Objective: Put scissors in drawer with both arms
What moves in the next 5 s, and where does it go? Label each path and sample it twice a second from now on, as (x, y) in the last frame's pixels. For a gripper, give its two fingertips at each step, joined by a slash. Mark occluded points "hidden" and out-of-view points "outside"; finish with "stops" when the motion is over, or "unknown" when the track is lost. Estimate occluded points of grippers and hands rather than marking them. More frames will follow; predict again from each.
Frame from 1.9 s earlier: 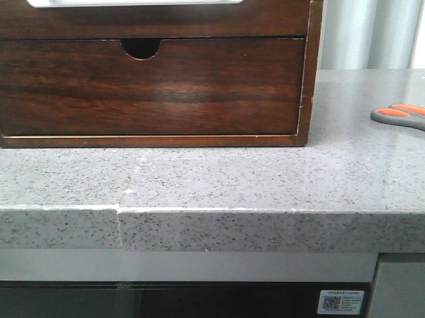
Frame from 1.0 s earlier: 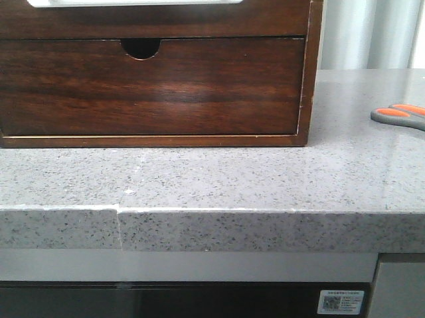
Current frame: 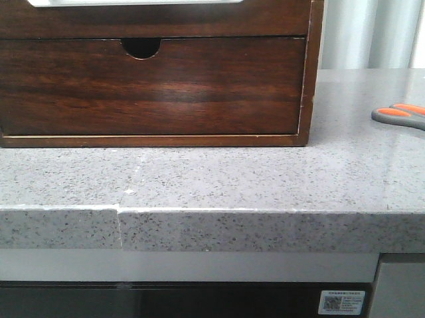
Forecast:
wooden drawer with white handle: (153, 19) (153, 19) (153, 19) (153, 19) (153, 19) (154, 19) (156, 19) (164, 24) (166, 26) stops
left gripper: outside outside outside outside (85, 9)/(81, 1) (83, 7)/(83, 1) (80, 4)/(86, 0) (47, 7)/(52, 1) (24, 10)/(28, 2) outside outside

